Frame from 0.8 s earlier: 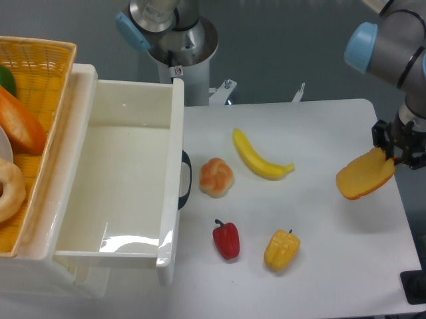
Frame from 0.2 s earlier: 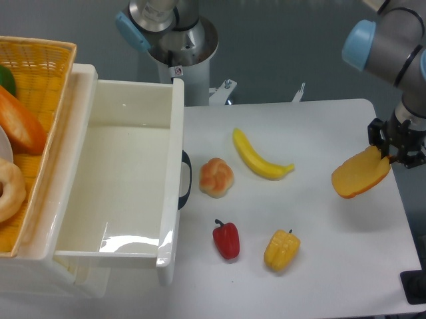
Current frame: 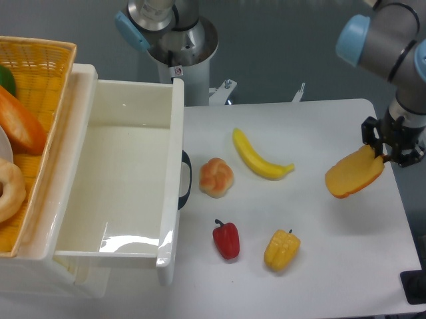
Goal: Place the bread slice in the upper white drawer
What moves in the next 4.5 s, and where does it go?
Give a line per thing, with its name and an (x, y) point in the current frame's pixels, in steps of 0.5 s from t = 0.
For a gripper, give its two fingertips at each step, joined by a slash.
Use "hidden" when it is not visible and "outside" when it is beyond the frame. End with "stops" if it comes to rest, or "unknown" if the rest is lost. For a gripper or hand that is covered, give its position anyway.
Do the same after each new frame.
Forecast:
bread slice: (355, 171) (322, 163) (256, 166) (221, 172) (185, 178) (150, 183) (160, 195) stops
gripper: (386, 162)/(386, 162) (352, 151)/(352, 151) (279, 151)/(279, 151) (214, 139)/(214, 139) (162, 149)/(156, 145) (168, 168)/(132, 143) (200, 163)/(163, 141) (278, 154)/(238, 136) (368, 124)/(331, 106) (393, 137)/(359, 117)

